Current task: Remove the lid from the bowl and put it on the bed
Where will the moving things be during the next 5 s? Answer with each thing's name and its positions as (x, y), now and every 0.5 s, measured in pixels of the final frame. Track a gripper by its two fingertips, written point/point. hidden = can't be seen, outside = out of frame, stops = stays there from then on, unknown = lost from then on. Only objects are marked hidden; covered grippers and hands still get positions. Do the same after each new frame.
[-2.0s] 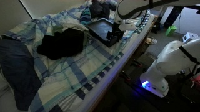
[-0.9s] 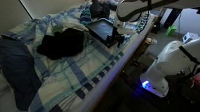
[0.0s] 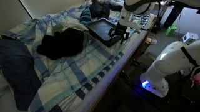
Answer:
dark grey rectangular lid: (105, 29) (105, 29) (105, 29) (105, 29) (105, 29) (104, 28) (103, 27) (101, 25) (101, 22) (100, 20) (100, 19)
gripper: (120, 44)/(110, 42) (119, 41)/(109, 38) (117, 40)/(108, 36) (114, 46)/(106, 41) (109, 45)/(101, 38) (107, 41)/(101, 35) (104, 39)/(102, 37) (104, 36)/(103, 35) (105, 31)/(104, 30) (104, 30)/(103, 29) (104, 29)/(103, 28)

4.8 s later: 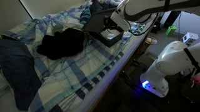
dark grey rectangular lid: (100, 20) (100, 18) (101, 18) (103, 17) (105, 16) (104, 18) (102, 21) stops
gripper: (104, 30)/(103, 29) (104, 25)/(104, 24) (111, 17)/(110, 16) (117, 13)/(116, 12) (120, 10)/(120, 10) (123, 7)/(122, 6) (124, 5)/(124, 4) (122, 11)/(121, 8) (122, 24)/(117, 18) (123, 27)/(117, 20) (119, 28)/(113, 20)

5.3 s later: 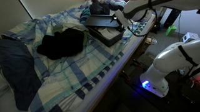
dark grey rectangular lid: (102, 21) (102, 21) (102, 21) (103, 20) (103, 20) (104, 18) (108, 16) (109, 18) (111, 20) stops
gripper: (117, 30)/(111, 22) (116, 30)/(112, 23) (118, 31)/(113, 24) (116, 29)/(115, 26) (116, 25)/(116, 24) (118, 18)/(118, 17) (125, 11)/(125, 11) (133, 9)/(134, 8) (135, 10)/(135, 9) (133, 11)/(133, 11) (129, 17)/(128, 13)

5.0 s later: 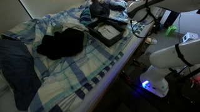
dark grey rectangular lid: (111, 20) (111, 20) (111, 20) (111, 20) (111, 20) (114, 16) (117, 11) (120, 13) (118, 19) (119, 21) (119, 22)
gripper: (129, 17)/(128, 13) (125, 24)/(123, 16) (125, 26)/(123, 17) (126, 27)/(125, 19) (125, 23)/(125, 21) (126, 18)/(127, 17) (133, 11)/(134, 10) (134, 16)/(134, 15) (132, 20)/(133, 19) (131, 23)/(132, 19) (128, 27)/(129, 19)

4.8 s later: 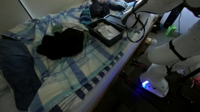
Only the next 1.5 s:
gripper: (129, 26)/(130, 18) (127, 26)/(127, 18) (127, 24)/(126, 15) (125, 23)/(124, 14)

